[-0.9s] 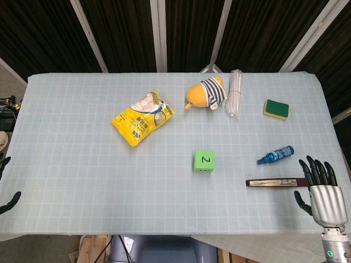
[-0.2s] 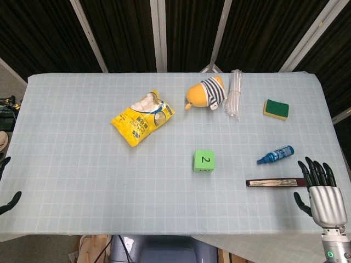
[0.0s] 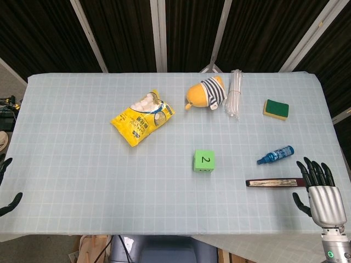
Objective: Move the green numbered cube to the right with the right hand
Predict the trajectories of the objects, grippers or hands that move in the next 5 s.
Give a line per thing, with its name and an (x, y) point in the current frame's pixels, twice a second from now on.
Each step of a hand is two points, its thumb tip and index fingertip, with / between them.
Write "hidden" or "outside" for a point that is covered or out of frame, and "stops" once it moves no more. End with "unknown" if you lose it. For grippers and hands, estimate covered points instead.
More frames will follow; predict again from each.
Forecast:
green numbered cube: (204, 161) (204, 161) (204, 161) (204, 161) (204, 161) (204, 161) (204, 161) (207, 162) (211, 163) (218, 161) (222, 160)
left robot hand: (21, 193)/(12, 158) (20, 192)/(10, 158) (19, 191)/(8, 156) (15, 189)/(0, 155) (14, 187)/(0, 154) (13, 187)/(0, 154) (14, 187)/(0, 154) stops
right robot hand: (295, 193)/(298, 162) (274, 190)/(274, 160) (234, 175)/(222, 156) (207, 173)/(197, 157) (190, 173)/(178, 159) (194, 175)/(184, 162) (203, 175)/(192, 162) (208, 178)/(198, 164) (214, 182)/(204, 168) (225, 183)/(215, 170) (237, 184)/(229, 170)

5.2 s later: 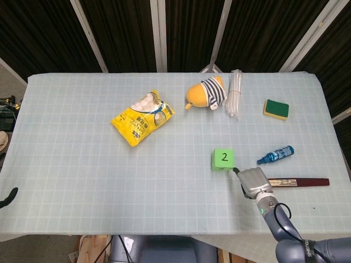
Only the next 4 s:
green numbered cube: (223, 160) (223, 158) (224, 153) (225, 151) stops
right robot hand: (242, 184)/(234, 169) (237, 181)/(229, 167) (237, 174)/(230, 161) (240, 169)/(234, 156) (242, 164)/(236, 151) (245, 160)/(240, 146) (263, 148)/(262, 129) (284, 160)/(285, 133) (288, 193)/(286, 167)

